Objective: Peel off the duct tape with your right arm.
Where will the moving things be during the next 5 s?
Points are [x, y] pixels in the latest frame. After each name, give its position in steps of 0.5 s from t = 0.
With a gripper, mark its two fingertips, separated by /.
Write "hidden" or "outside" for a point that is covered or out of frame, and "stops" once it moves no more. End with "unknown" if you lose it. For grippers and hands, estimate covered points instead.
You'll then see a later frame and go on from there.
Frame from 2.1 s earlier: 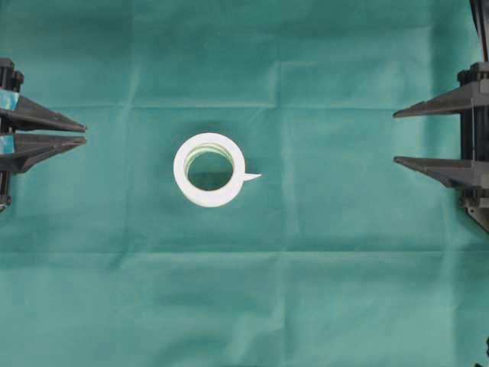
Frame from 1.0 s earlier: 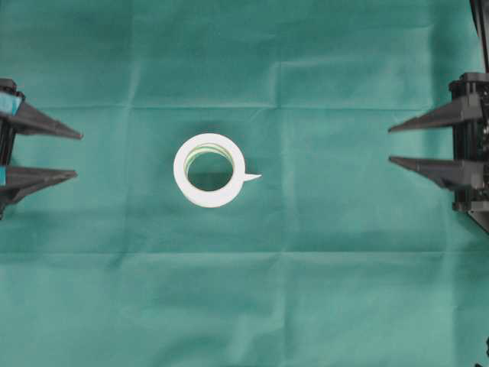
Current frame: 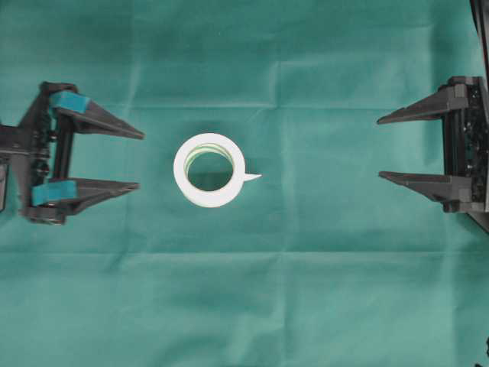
white duct tape roll: [209, 170] [209, 170] [209, 170] [209, 170] [209, 170] [209, 170] [209, 170] [209, 170] [206, 169] [203, 168] [208, 160]
robot's left gripper: [146, 133]/[138, 195] [194, 141]/[188, 201] [200, 155]/[196, 212] [206, 171]/[202, 224] [207, 176]/[204, 227] [211, 177]/[209, 225] [213, 180]/[211, 226] [218, 180]/[217, 226] [218, 190]/[217, 210] [217, 196]/[215, 207] [223, 191]/[222, 202]

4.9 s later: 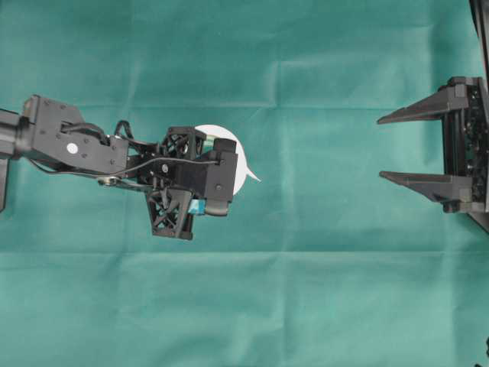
white duct tape roll: [209, 163] [206, 148] [209, 142] [209, 143] [209, 146] [208, 148] [208, 150] [207, 151] [207, 152] [207, 154] [206, 165]
robot's left gripper: [222, 193]/[220, 204] [222, 180]/[220, 192] [224, 176]/[222, 188] [224, 176]/[222, 188] [224, 178]/[222, 190] [223, 183]/[221, 196] [223, 185]/[221, 198] [223, 186]/[220, 199] [223, 186]/[220, 199] [222, 192]/[220, 205] [221, 204]/[218, 217]
robot's right gripper: [385, 181]/[379, 122] [375, 184]/[369, 126] [341, 189]/[336, 133] [287, 194]/[284, 140] [262, 195]/[259, 143] [254, 191]/[253, 142] [253, 166]/[253, 163] [253, 163]/[253, 163] [253, 162]/[253, 161] stops

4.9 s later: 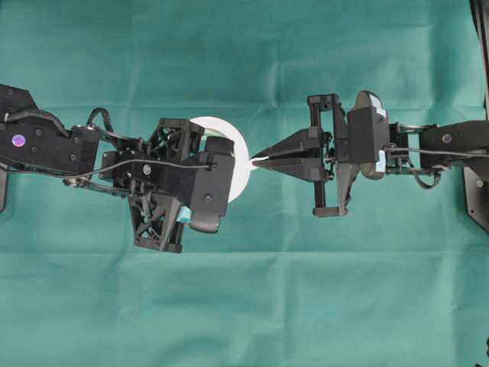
white duct tape roll: [206, 161] [204, 186] [199, 221] [202, 250] [214, 270] [207, 269] [191, 247] [182, 205] [167, 177] [160, 169] [148, 177]
robot's left gripper: [221, 203]/[218, 215] [217, 225]/[213, 238] [206, 263]/[200, 276] [201, 291]/[193, 304] [208, 318]/[199, 330] [196, 322]/[188, 335] [177, 302]/[171, 317] [182, 266]/[179, 281] [164, 228]/[163, 244] [164, 225]/[164, 241] [159, 229]/[158, 245]
robot's right gripper: [255, 159]/[255, 158] [257, 157]/[257, 156] [257, 148]/[257, 148] [259, 140]/[259, 140] [262, 138]/[262, 137] [267, 140]/[267, 140] [266, 140]/[266, 139] [269, 141]/[269, 141] [271, 141]/[271, 141] [271, 141]/[271, 141] [271, 142]/[272, 134]

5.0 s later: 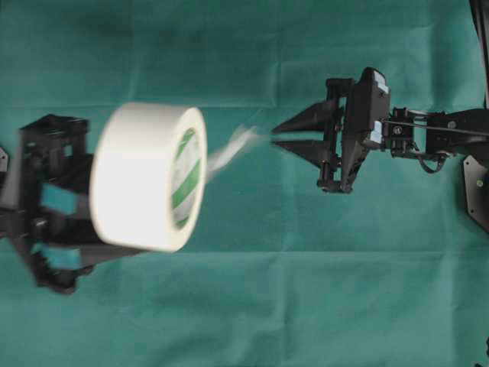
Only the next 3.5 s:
white duct tape roll: [148, 177] [135, 180] [155, 156] [175, 132] [182, 119] [194, 121] [207, 129] [215, 145]
robot's left gripper: [160, 229]/[159, 245] [148, 230]/[148, 247] [154, 218]/[154, 235] [180, 176]/[178, 192] [188, 159]/[186, 174] [195, 151]/[193, 165] [212, 164]/[209, 176] [220, 177]/[216, 189]
robot's right gripper: [271, 142]/[272, 135] [270, 158]/[275, 113] [271, 160]/[276, 114] [272, 161]/[277, 115] [272, 161]/[277, 115] [273, 161]/[277, 115] [274, 162]/[279, 116] [276, 163]/[281, 118]

